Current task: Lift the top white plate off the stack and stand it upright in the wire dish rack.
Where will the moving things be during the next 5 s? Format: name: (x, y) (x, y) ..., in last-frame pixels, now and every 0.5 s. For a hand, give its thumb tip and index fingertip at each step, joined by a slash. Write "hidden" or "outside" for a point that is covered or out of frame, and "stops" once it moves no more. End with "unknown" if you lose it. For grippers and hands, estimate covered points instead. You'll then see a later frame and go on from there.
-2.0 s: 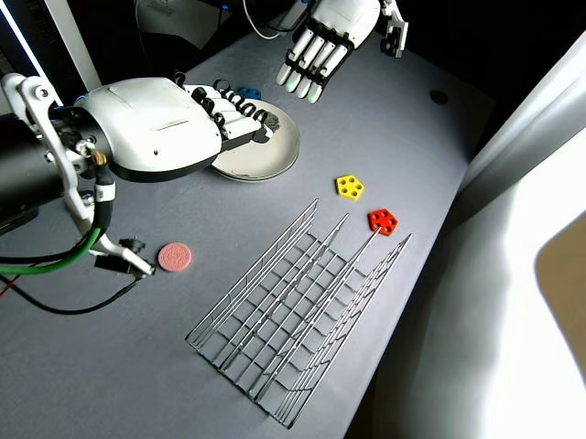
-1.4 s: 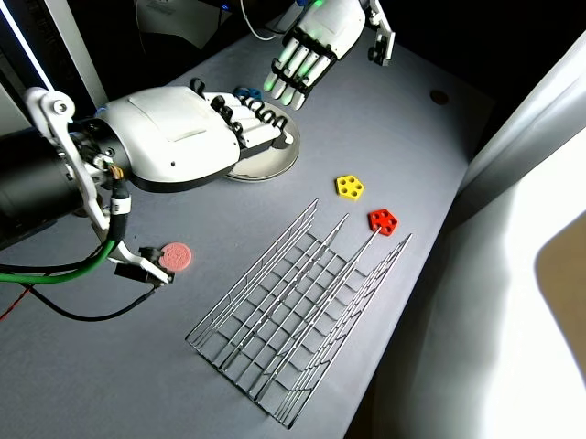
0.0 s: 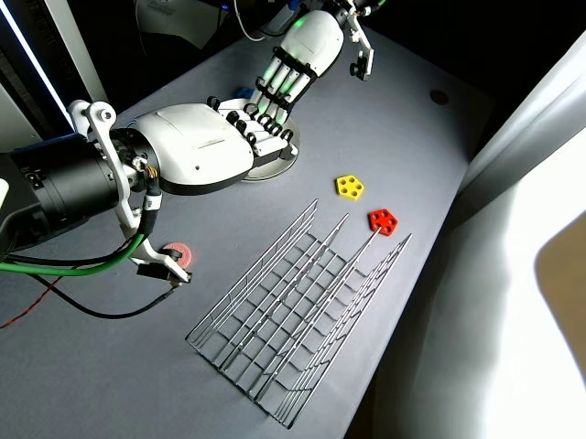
white plate with leaf print: (251, 139) (251, 139) (251, 139) (250, 140) (244, 144) (232, 150) (223, 152) (223, 151) (223, 150) (227, 151) (240, 156)
left robot hand: (215, 157)/(272, 122) (214, 150)/(272, 114) (211, 145)/(271, 109) (214, 149)/(273, 112) (214, 162)/(271, 124) (207, 169)/(255, 135) (197, 170)/(235, 144) (196, 170)/(228, 144) (198, 169)/(226, 142) (202, 171)/(230, 142) (215, 182)/(248, 146)
right robot hand: (258, 78)/(249, 109) (253, 83)/(245, 110) (250, 87)/(245, 112) (247, 91)/(244, 116) (240, 96)/(236, 122) (234, 94)/(226, 130) (233, 94)/(223, 136) (233, 94)/(222, 137) (234, 95)/(223, 137) (242, 97)/(233, 138) (272, 100)/(271, 144)

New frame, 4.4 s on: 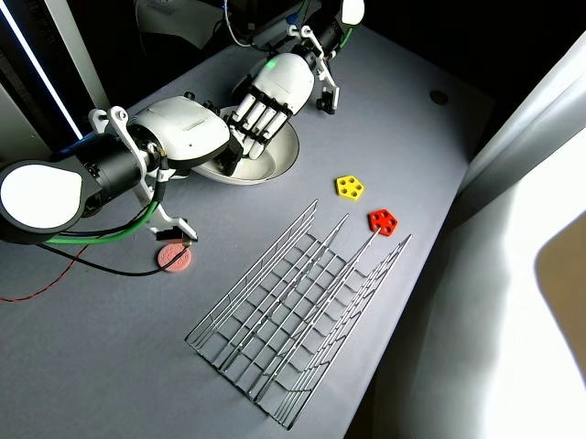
white plate with leaf print: (223, 149) (240, 157) (241, 153) (250, 138) (267, 133) (282, 129) (300, 125) (334, 122) (371, 125) (405, 159) (417, 143)
left robot hand: (199, 168)/(225, 141) (214, 182)/(247, 146) (217, 180)/(250, 144) (232, 159)/(262, 121) (254, 146)/(282, 112) (266, 140)/(297, 106) (282, 136)/(316, 101) (309, 134)/(350, 93) (339, 132)/(386, 93) (372, 155)/(424, 124) (383, 140)/(435, 107)
right robot hand: (235, 96)/(225, 137) (266, 101)/(263, 144) (293, 98)/(303, 146) (312, 89)/(334, 135) (320, 88)/(343, 134) (323, 93)/(350, 145) (331, 95)/(363, 149) (343, 97)/(375, 145) stops

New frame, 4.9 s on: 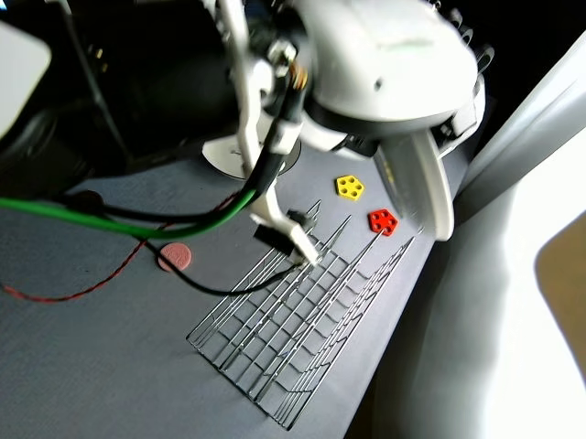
white plate with leaf print: (411, 146) (441, 129) (450, 178) (453, 180) (455, 182) (459, 182) (465, 180) (466, 185) (455, 195) (434, 211) (420, 220)
left robot hand: (378, 145)/(428, 112) (403, 121)/(460, 89) (414, 160)/(472, 137) (417, 158)/(475, 139) (419, 157)/(479, 140) (423, 155)/(484, 141) (429, 153)/(493, 140) (433, 155)/(494, 143) (425, 157)/(484, 151) (407, 168)/(465, 166) (395, 176)/(452, 174)

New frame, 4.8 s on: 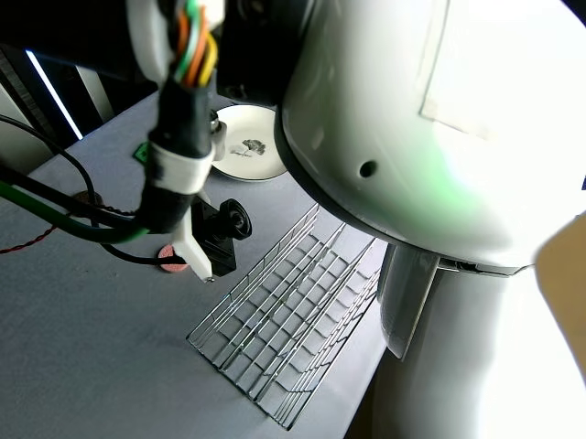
white plate with leaf print: (418, 224) (422, 215) (426, 205) (435, 201) (441, 199) (428, 195) (440, 183) (430, 155) (401, 165) (370, 184) (344, 183)
left robot hand: (394, 178)/(451, 178) (398, 172)/(455, 169) (402, 166)/(459, 159) (410, 155)/(468, 155) (414, 146)/(473, 151) (403, 145)/(460, 144) (410, 125)/(469, 129) (401, 96)/(460, 102) (375, 101)/(431, 112) (349, 114)/(401, 130) (320, 111)/(374, 128)

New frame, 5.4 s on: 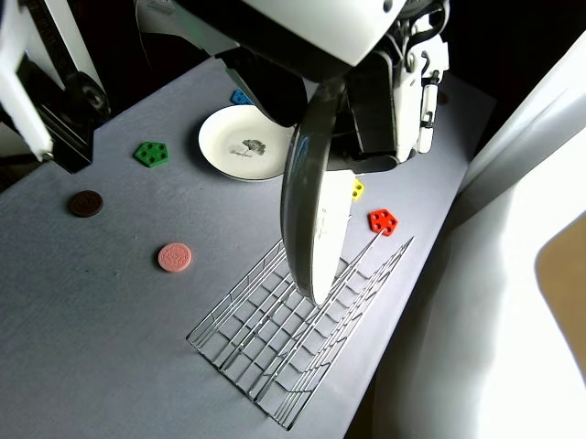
white plate with leaf print: (320, 188) (305, 198) (291, 207) (280, 215) (279, 212) (278, 210) (278, 209) (276, 214) (269, 229) (260, 228) (240, 236)
left robot hand: (293, 114)/(348, 133) (285, 122)/(345, 139) (277, 131)/(342, 146) (270, 138)/(341, 152) (270, 139)/(346, 151) (270, 141)/(351, 150) (270, 143)/(352, 151) (265, 153)/(344, 162) (252, 174)/(327, 187) (236, 176)/(312, 186) (212, 187)/(284, 198)
right robot hand: (342, 106)/(378, 148) (343, 104)/(378, 146) (344, 102)/(379, 144) (344, 101)/(378, 143) (341, 101)/(374, 144) (338, 101)/(371, 145) (336, 102)/(368, 145) stops

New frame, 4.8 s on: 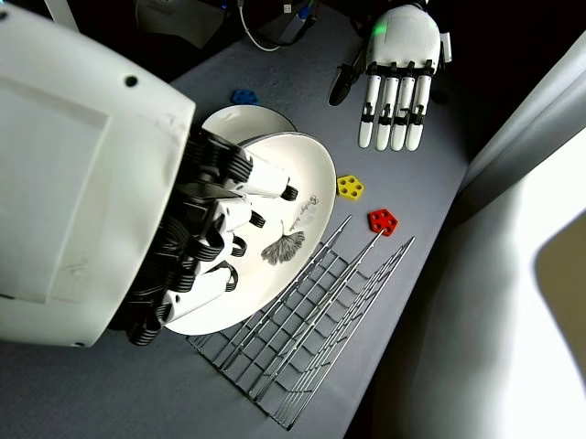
white plate with leaf print: (245, 233) (233, 240) (222, 258) (212, 271) (207, 276) (212, 284) (243, 272) (245, 272) (243, 284) (249, 277) (260, 279)
left robot hand: (218, 183)/(291, 193) (203, 194)/(274, 205) (190, 217)/(256, 229) (183, 232)/(245, 245) (177, 237)/(238, 249) (186, 246)/(245, 261) (223, 237)/(284, 248) (227, 239)/(287, 251) (225, 249)/(282, 261) (233, 247)/(289, 257) (245, 257)/(300, 269)
right robot hand: (333, 103)/(363, 146) (332, 103)/(363, 145) (331, 103)/(362, 146) (331, 103)/(361, 146) (331, 104)/(360, 149) (331, 106)/(359, 150) (331, 106)/(360, 148) (330, 110)/(356, 153) (331, 111)/(355, 154) (321, 113)/(345, 159) (316, 113)/(341, 160)

